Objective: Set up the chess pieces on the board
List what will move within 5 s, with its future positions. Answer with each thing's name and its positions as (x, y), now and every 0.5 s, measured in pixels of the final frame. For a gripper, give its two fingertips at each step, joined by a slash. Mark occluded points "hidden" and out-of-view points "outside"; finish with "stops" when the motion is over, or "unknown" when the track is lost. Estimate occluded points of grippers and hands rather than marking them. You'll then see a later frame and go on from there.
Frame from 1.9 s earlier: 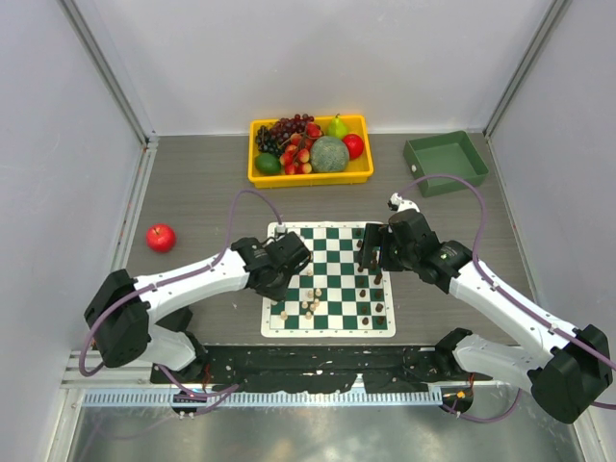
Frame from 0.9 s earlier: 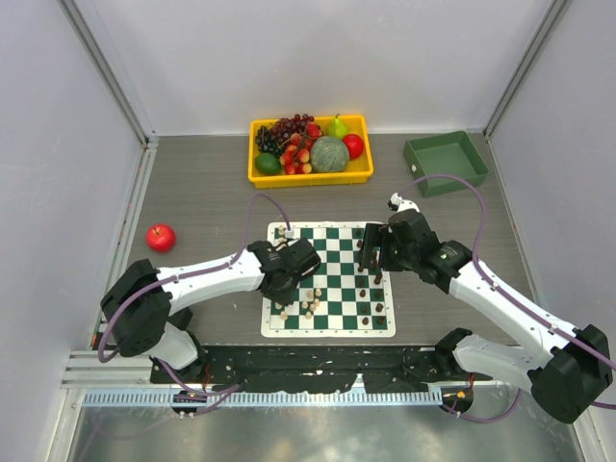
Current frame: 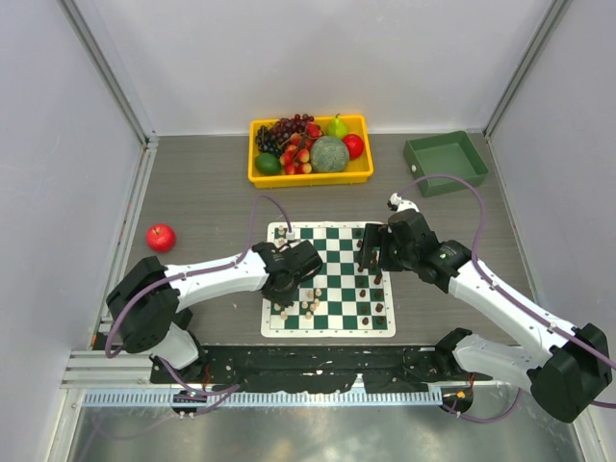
robot's left gripper: (277, 301)/(282, 303) (275, 300)/(284, 304) (270, 295)/(285, 302) (278, 298)/(290, 303) (281, 305)/(290, 309) (282, 308)/(291, 312) (281, 309)/(290, 313) (281, 311)/(288, 314) (283, 312)/(288, 315) (279, 315)/(283, 316) (276, 316)/(282, 319)

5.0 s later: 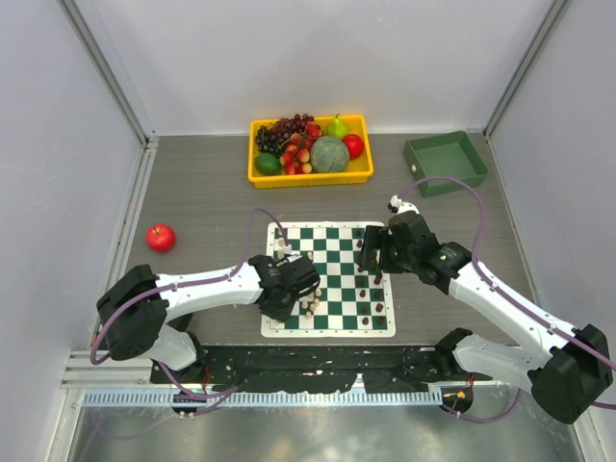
robot's left gripper: (275, 316)/(282, 319) (268, 315)/(280, 319) (247, 287)/(269, 293) (219, 282)/(249, 284) (213, 278)/(247, 275) stops
robot's right gripper: (358, 260)/(387, 262) (357, 261)/(386, 262) (344, 251)/(370, 249) (316, 256)/(339, 249) (305, 254)/(321, 249) (305, 254)/(315, 251) (307, 255)/(312, 253) (305, 253)/(309, 252) (288, 231)/(291, 229) stops

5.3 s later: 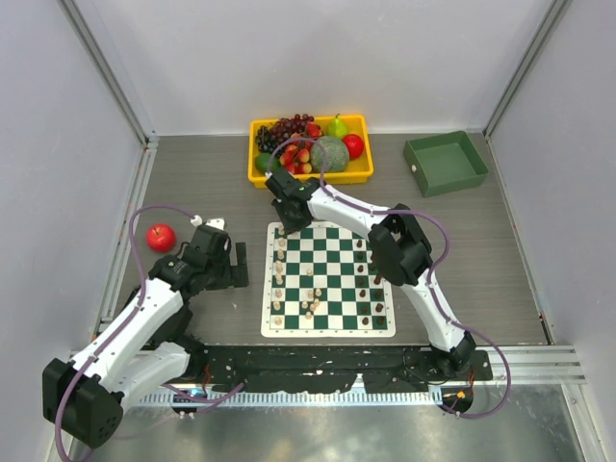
light wooden chess pawn: (310, 271) (310, 271) (310, 271) (310, 271) (310, 271) (310, 271) (310, 271) hidden (297, 245) stops
robot's right gripper: (290, 233)/(297, 230) (289, 230)/(300, 225) (303, 236)/(318, 230) (303, 260)/(317, 255) (299, 269)/(310, 264) (304, 274)/(311, 271) (308, 272)/(312, 270) (297, 260)/(300, 259) (296, 246)/(299, 245) (291, 244)/(295, 243) (292, 243)/(295, 242)

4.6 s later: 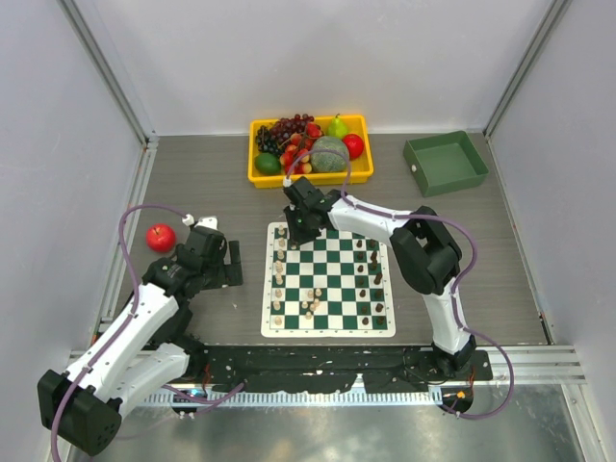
robot's right gripper: (291, 245)/(295, 244) (292, 243)/(296, 242) (291, 243)/(296, 242) (288, 243)/(300, 241) (304, 256)/(318, 252) (314, 280)/(324, 276) (317, 287)/(326, 283) (315, 287)/(323, 283) (315, 290)/(323, 287) (316, 290)/(321, 288) (313, 279)/(317, 278)

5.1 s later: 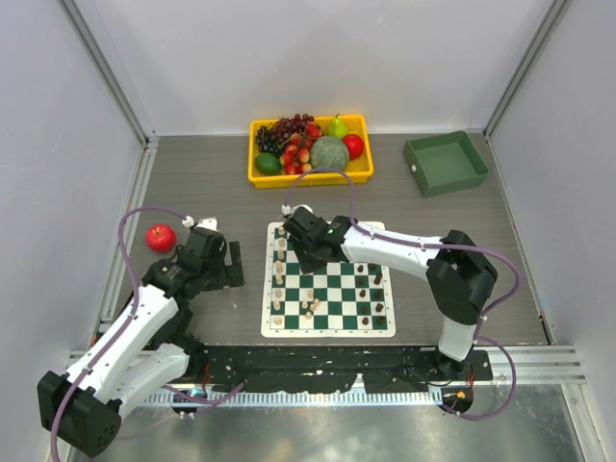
light wooden chess pawn: (310, 294) (310, 294) (310, 294) (310, 294) (310, 294) (310, 294) (310, 294) (310, 294) hidden hidden (294, 267)
robot's right gripper: (304, 269)/(308, 268) (291, 255)/(294, 254) (293, 253)/(297, 252) (290, 254)/(299, 250) (299, 253)/(311, 248) (304, 284)/(314, 280) (306, 289)/(314, 285) (307, 293)/(314, 290) (309, 287)/(312, 285) (294, 271)/(298, 269) (292, 264)/(296, 262)

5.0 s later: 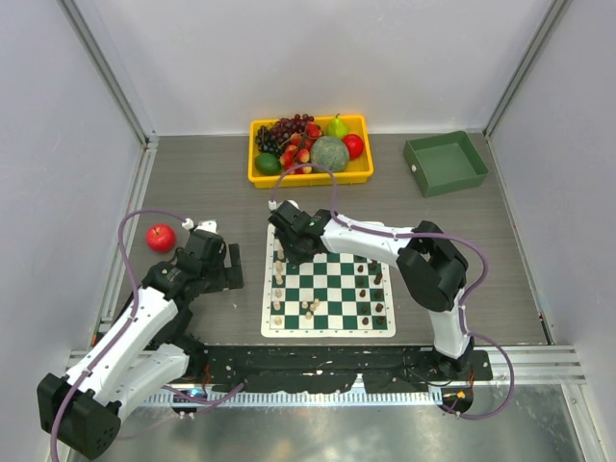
light wooden chess pawn: (304, 304) (304, 304) (304, 304) (304, 304) hidden hidden hidden hidden hidden (293, 281) (293, 281)
robot's right gripper: (292, 264)/(296, 262) (292, 267)/(297, 264) (292, 268)/(300, 264) (303, 292)/(312, 287) (301, 303)/(309, 298) (302, 301)/(306, 299) (292, 284)/(296, 282) (291, 283)/(295, 281) (291, 281)/(295, 279) (291, 280)/(296, 278) (289, 280)/(300, 275)

